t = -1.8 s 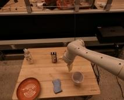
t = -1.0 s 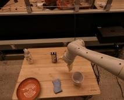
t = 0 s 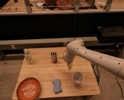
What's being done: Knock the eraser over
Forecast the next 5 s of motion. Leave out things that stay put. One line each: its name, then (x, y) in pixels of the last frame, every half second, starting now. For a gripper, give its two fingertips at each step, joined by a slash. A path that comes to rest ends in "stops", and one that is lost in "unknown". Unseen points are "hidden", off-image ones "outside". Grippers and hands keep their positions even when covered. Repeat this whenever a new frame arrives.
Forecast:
robot's right gripper: (68, 69)/(58, 59) (68, 68)/(58, 58) (68, 67)/(58, 58) (67, 67)/(57, 57) (67, 66)/(57, 57) (66, 66)/(56, 57) (66, 65)/(56, 56) (65, 64)/(55, 56) (64, 64)/(54, 56) (64, 63)/(54, 55) (63, 63)/(53, 55)

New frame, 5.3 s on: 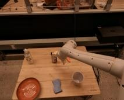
robot's right gripper: (63, 62)/(53, 54) (62, 62)/(52, 54) (62, 61)/(52, 53) (61, 61)/(51, 53) (59, 59)/(52, 53) (55, 56)/(53, 54) (55, 56)/(53, 54) (55, 56)/(53, 54) (55, 56)/(53, 54) (54, 55)/(52, 54) (53, 55)/(51, 53)

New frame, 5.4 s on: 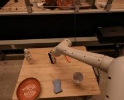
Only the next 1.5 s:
black and white eraser: (52, 58) (52, 58) (52, 58) (48, 57)

